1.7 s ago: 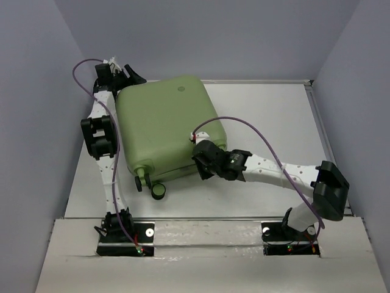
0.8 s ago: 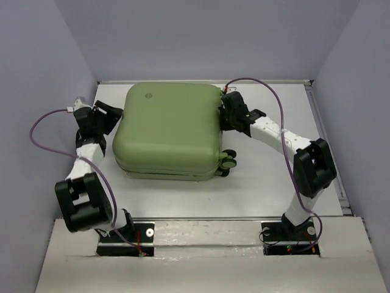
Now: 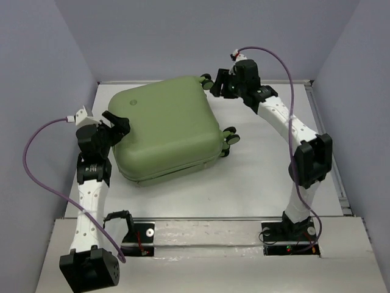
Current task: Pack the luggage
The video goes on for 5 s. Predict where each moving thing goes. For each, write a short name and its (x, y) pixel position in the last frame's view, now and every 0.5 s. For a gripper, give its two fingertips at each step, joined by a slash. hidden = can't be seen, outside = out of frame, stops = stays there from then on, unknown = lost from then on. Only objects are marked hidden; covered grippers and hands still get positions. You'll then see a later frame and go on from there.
green hard-shell suitcase: (168, 130) (166, 129) (164, 129) (166, 123) (172, 115) (172, 115) (172, 115) (174, 114) (180, 114) (183, 115) (183, 115)
robot's left gripper: (112, 129)/(126, 119) (107, 99)/(122, 86) (100, 105)/(112, 92) (101, 115)/(110, 101) (104, 132)/(116, 118) (126, 144)/(141, 136) (143, 151)/(157, 146) (155, 154)/(169, 152) (175, 159)/(189, 158) (178, 158)/(194, 158) (175, 160)/(191, 161)
robot's right gripper: (210, 91)/(219, 91) (201, 157)/(201, 157) (211, 164)/(211, 164) (217, 145)/(217, 145) (219, 115)/(226, 114) (189, 175)/(194, 170) (179, 171)/(186, 166) (180, 168)/(180, 168) (198, 171)/(198, 171) (205, 176)/(213, 172) (205, 165)/(211, 161)

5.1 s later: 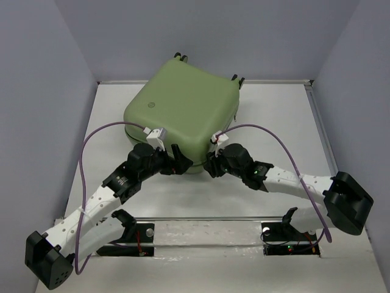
robot's left gripper: (176, 160)/(192, 162) (177, 162)/(193, 163) (178, 162)/(195, 164) (183, 160)/(199, 161) (182, 160)/(200, 160) (157, 109)/(179, 107) (115, 95)/(131, 83) (125, 107)/(138, 95) (123, 124)/(135, 111) (126, 132)/(139, 122) (111, 113)/(127, 102)
robot's right gripper: (204, 165)/(210, 161) (203, 165)/(208, 162) (205, 162)/(205, 162) (199, 176)/(199, 176) (182, 177)/(183, 177) (196, 196)/(199, 194) (237, 145)/(237, 145) (236, 125)/(236, 125) (232, 116)/(232, 116) (221, 105)/(231, 107) (234, 107)/(234, 107)

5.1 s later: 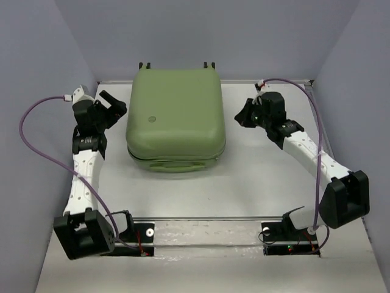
robot's left gripper: (108, 116)/(123, 103) (117, 146)/(127, 131) (125, 156)/(135, 141) (125, 157)/(138, 143) (129, 146)/(145, 138) (137, 152)/(153, 147) (138, 151)/(154, 147) (140, 150)/(156, 147) (146, 146)/(161, 144) (161, 144)/(174, 144) (154, 138)/(171, 137)
robot's right gripper: (235, 117)/(235, 117) (230, 131)/(230, 131) (226, 123)/(226, 123) (235, 109)/(246, 110) (239, 146)/(241, 146) (228, 152)/(234, 150) (227, 150)/(231, 148) (228, 148)/(228, 148) (224, 150)/(224, 150) (205, 167)/(205, 167) (202, 168)/(202, 168)

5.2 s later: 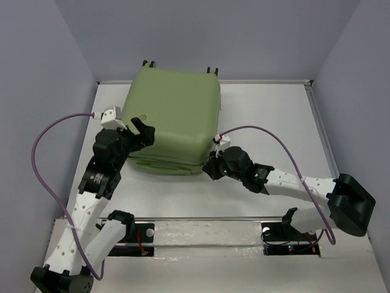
green hard-shell suitcase: (171, 120) (170, 120) (172, 120) (186, 120) (176, 118) (176, 120) (176, 120) (176, 120) (176, 120) (180, 120) (190, 120)
robot's left gripper: (133, 133)/(153, 127) (102, 132)/(116, 118) (114, 132)/(116, 126) (134, 141)/(136, 138) (161, 159)/(163, 157) (156, 156)/(162, 153) (161, 160)/(168, 159) (151, 110)/(164, 105) (102, 115)/(111, 104) (115, 134)/(123, 124) (130, 140)/(139, 131)
robot's right gripper: (203, 167)/(203, 167) (203, 167)/(203, 167) (205, 167)/(205, 167) (224, 162)/(224, 162) (192, 173)/(192, 173) (205, 162)/(205, 162) (212, 162)/(212, 162) (230, 152)/(230, 152) (233, 143)/(233, 143) (226, 133)/(226, 133) (235, 119)/(235, 119)

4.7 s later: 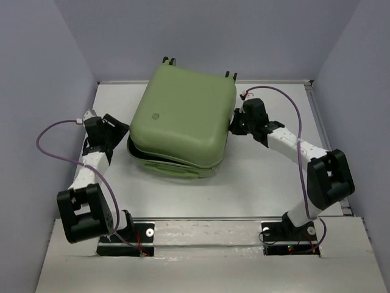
green hard-shell suitcase: (182, 120) (195, 120) (195, 120) (195, 120) (195, 120) (193, 119) (192, 121) (191, 121) (189, 122) stops
robot's left gripper: (120, 136)/(128, 126) (134, 140)/(146, 130) (125, 112)/(141, 102) (130, 95)/(144, 84) (135, 132)/(135, 132) (147, 146)/(147, 146) (155, 160)/(156, 159) (128, 87)/(145, 75) (129, 78)/(141, 66) (147, 72)/(154, 62) (149, 72)/(152, 63)
robot's right gripper: (227, 128)/(227, 128) (239, 113)/(244, 113) (243, 108)/(255, 109) (246, 130)/(250, 131) (247, 113)/(247, 113) (233, 116)/(233, 116) (233, 107)/(235, 108) (235, 101)/(246, 102) (236, 112)/(250, 114) stops

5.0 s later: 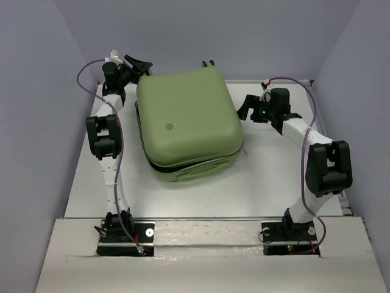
green hard-shell suitcase: (188, 123) (185, 121) (185, 124) (185, 127) (186, 130) (186, 133) (186, 133) (186, 132) (182, 128) (179, 126) (179, 126)
robot's left gripper: (149, 72)/(152, 63) (144, 65)/(148, 54) (139, 56)/(144, 43) (131, 94)/(137, 82) (124, 90)/(133, 75) (155, 75)/(172, 68) (212, 184)/(223, 191) (208, 194)/(219, 200) (198, 188)/(210, 190) (191, 193)/(204, 194) (181, 180)/(196, 179)
robot's right gripper: (235, 115)/(249, 117) (235, 115)/(249, 117) (233, 123)/(247, 126) (233, 122)/(248, 125) (235, 121)/(248, 124) (250, 124)/(252, 124) (248, 158)/(249, 158) (242, 160)/(247, 158) (235, 161)/(238, 159) (233, 154)/(236, 151) (232, 158)/(234, 155)

